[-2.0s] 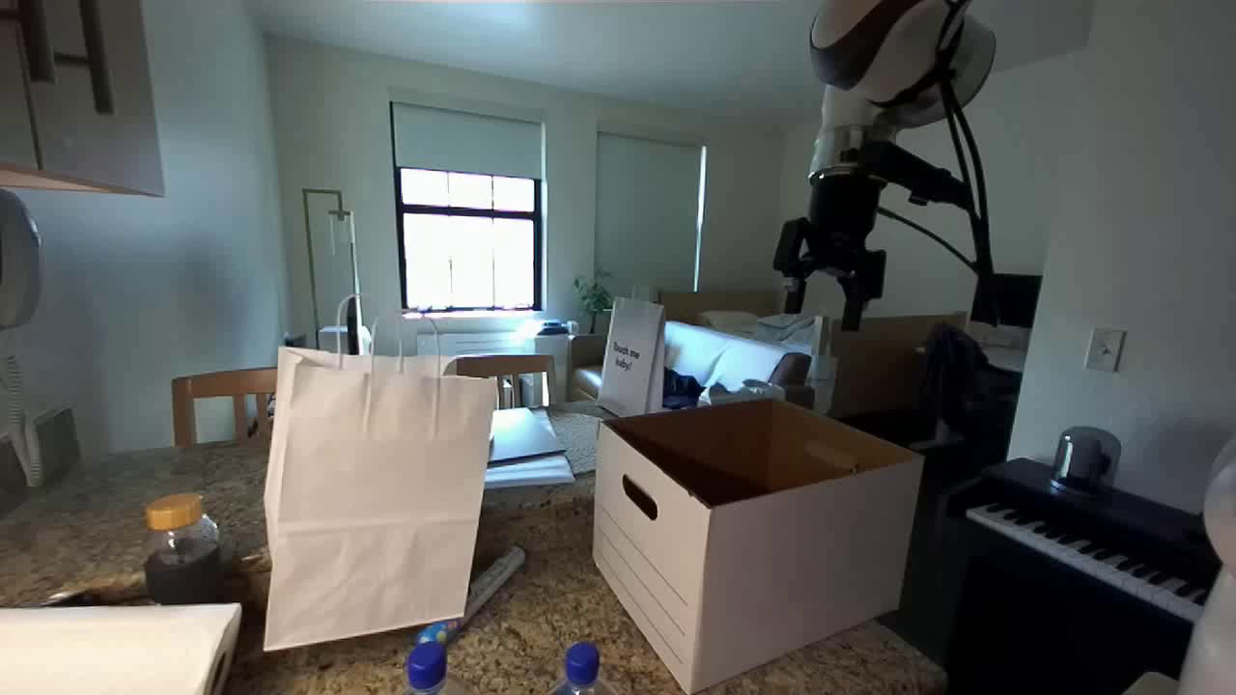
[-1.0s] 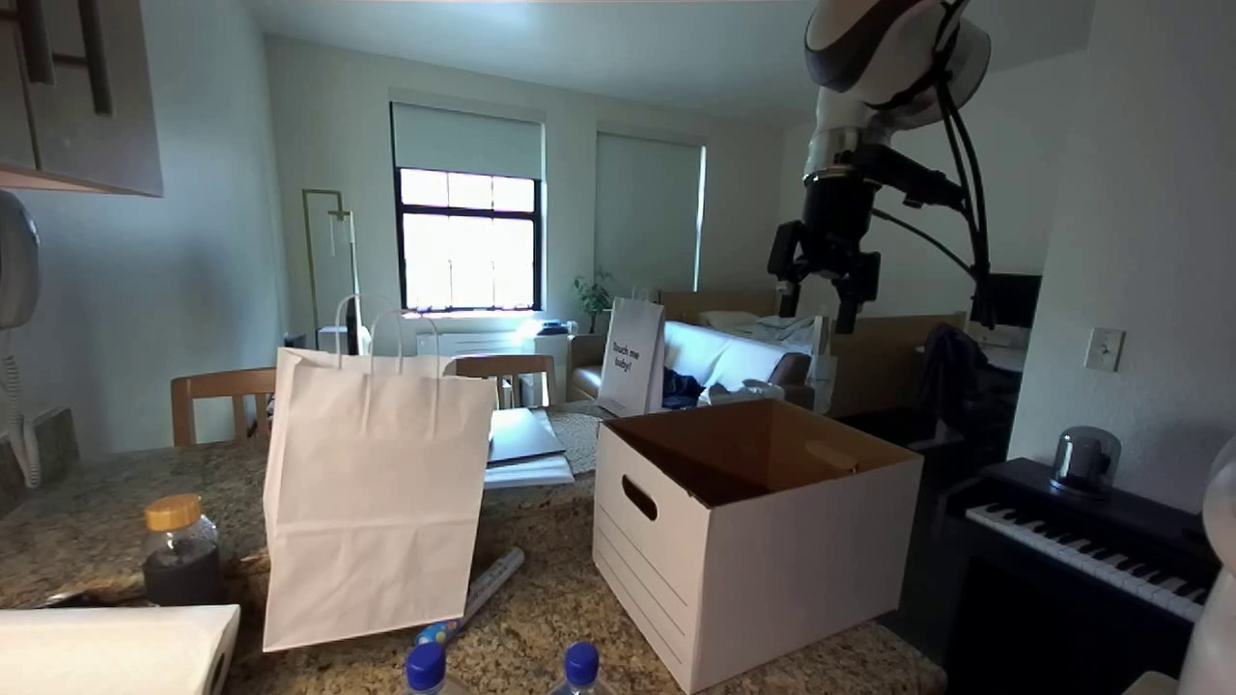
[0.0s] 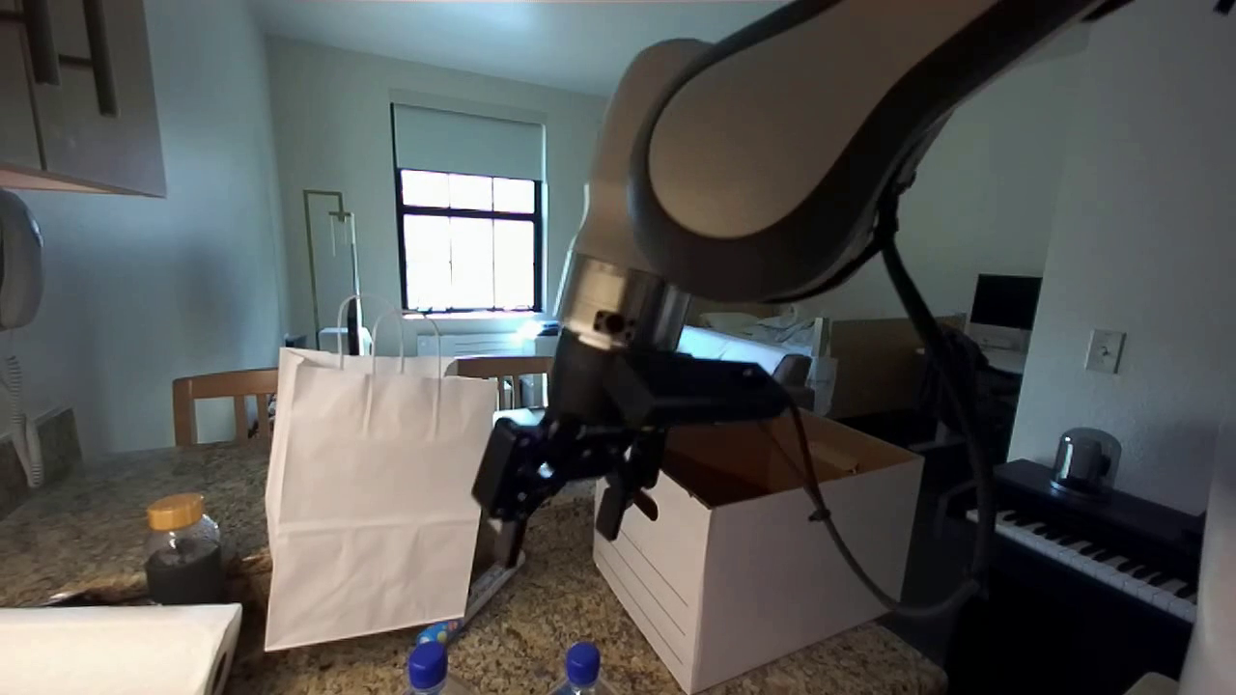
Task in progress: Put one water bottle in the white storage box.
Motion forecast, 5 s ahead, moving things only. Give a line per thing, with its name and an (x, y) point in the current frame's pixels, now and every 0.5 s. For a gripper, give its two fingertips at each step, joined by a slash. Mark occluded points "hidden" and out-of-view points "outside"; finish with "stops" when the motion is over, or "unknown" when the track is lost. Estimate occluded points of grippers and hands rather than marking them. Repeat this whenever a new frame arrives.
clear water bottle with blue cap: (431, 683) (431, 683) (431, 683) (434, 684) (438, 685) (429, 685) (419, 690) (418, 691) (380, 689) stops
gripper: (606, 529)/(514, 553) (545, 568)/(447, 614) outside (444, 667)/outside (466, 638)/(368, 689) (448, 669)/outside (416, 676)/(404, 682) (430, 672)/(402, 686) (437, 669)/outside (441, 673)/outside outside

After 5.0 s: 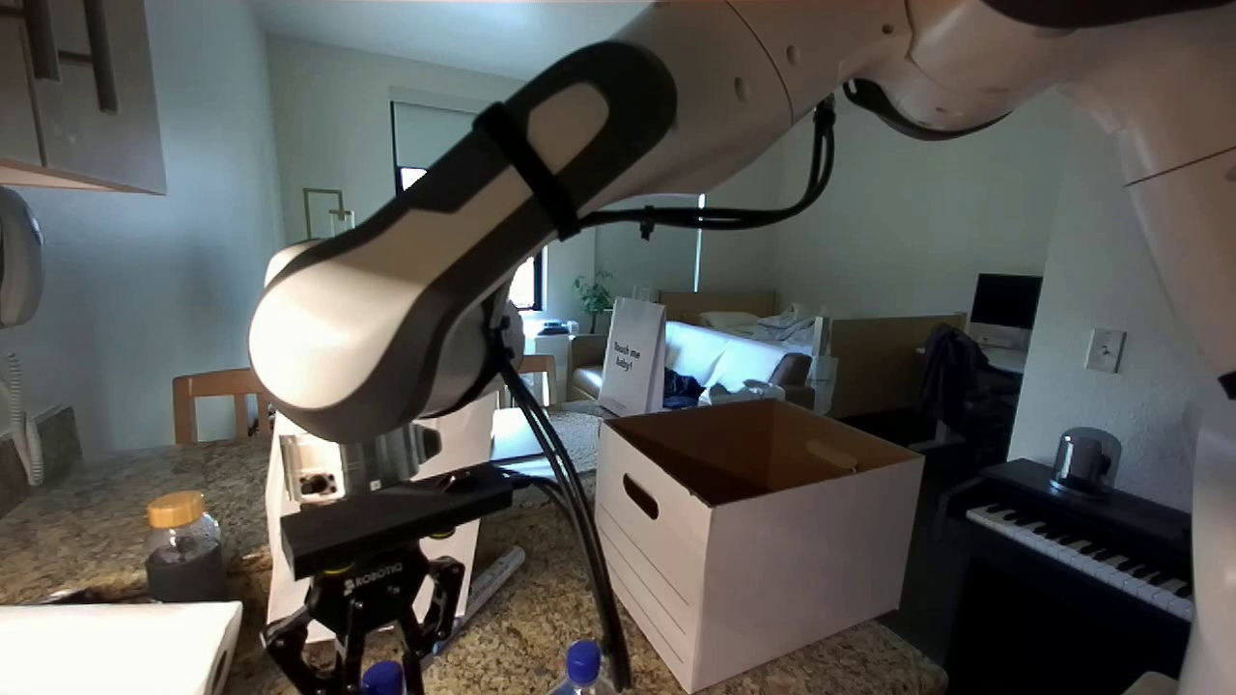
clear water bottle with blue cap: (384, 689) (380, 690) (376, 691) (374, 691) (376, 691) (364, 690) (347, 688) (329, 688) (299, 690) (300, 684) (327, 623)
gripper: outside outside (443, 648)/(408, 668) (454, 636)/(371, 690) (449, 674)/outside outside outside (381, 685)/outside (334, 693)/outside (325, 685)/outside (327, 612)/(287, 630)

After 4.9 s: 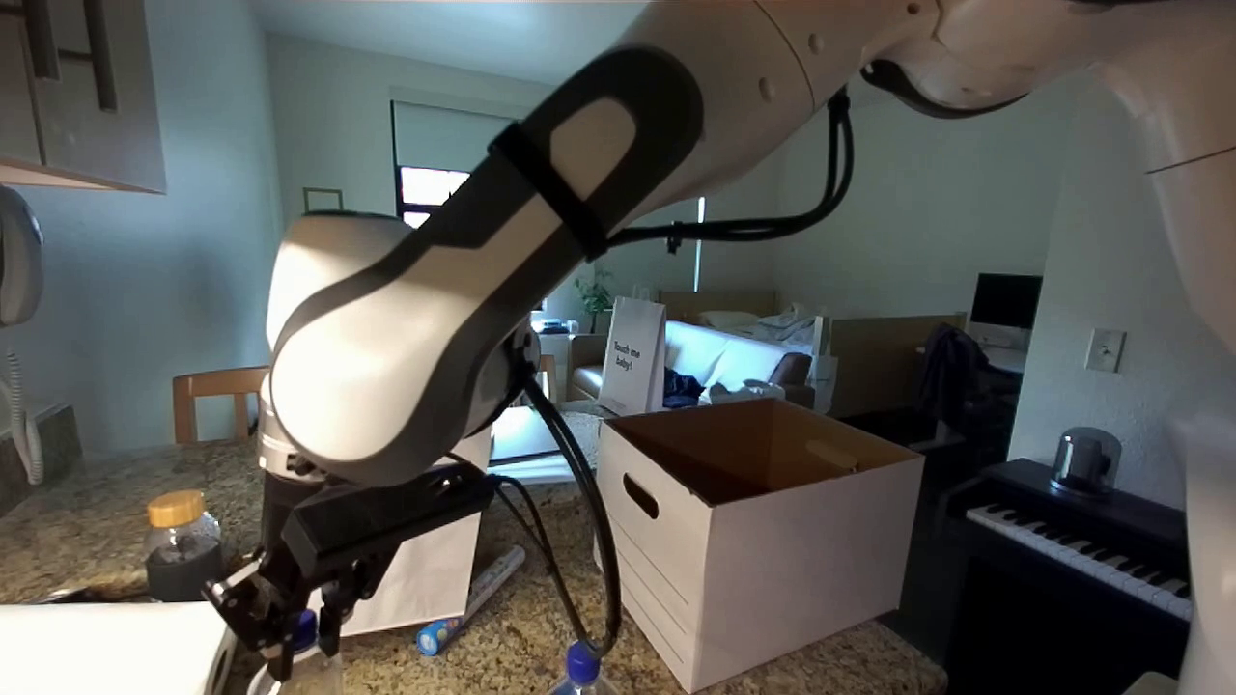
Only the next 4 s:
clear water bottle with blue cap: (301, 678) (399, 471) (508, 321) (632, 291) (711, 355) hidden hidden hidden hidden
gripper: (325, 651)/(285, 672) (391, 422)/(360, 428) (525, 248)/(501, 250) (642, 246)/(622, 250) (721, 315)/(703, 321) (724, 354)/(694, 359) (703, 317)/(652, 319) (640, 318)/(580, 318) (626, 341)/(558, 338)

